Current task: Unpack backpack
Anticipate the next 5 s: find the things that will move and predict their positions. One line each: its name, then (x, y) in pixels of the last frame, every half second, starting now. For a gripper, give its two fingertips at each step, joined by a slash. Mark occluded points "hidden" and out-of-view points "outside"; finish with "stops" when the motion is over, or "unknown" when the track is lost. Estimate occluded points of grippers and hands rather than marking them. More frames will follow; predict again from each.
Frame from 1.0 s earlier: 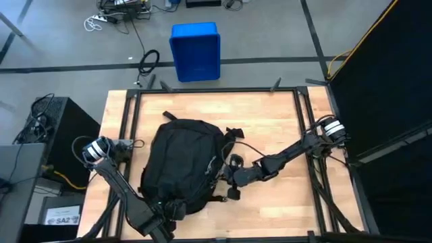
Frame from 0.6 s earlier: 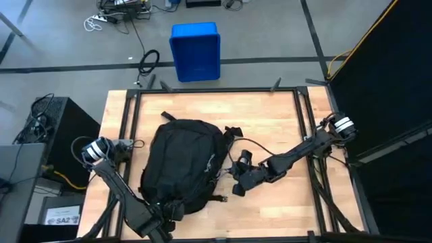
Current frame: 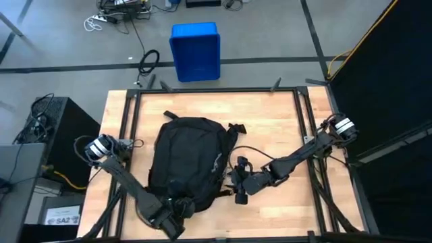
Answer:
black backpack: (191, 163) (204, 146) (209, 139) stops
left gripper: (189, 180)/(192, 181) (207, 161)/(209, 164) (218, 151)/(218, 160) (206, 141)/(205, 155) (181, 124)/(181, 129) (169, 118)/(169, 120) (164, 121)/(164, 124) (166, 125)/(166, 127) stops
right gripper: (224, 186)/(225, 173) (224, 183)/(225, 170) (225, 179)/(225, 165) (239, 165)/(239, 155) (269, 127)/(269, 123) (272, 116)/(272, 114) (272, 117)/(272, 115) (273, 116)/(274, 114) stops

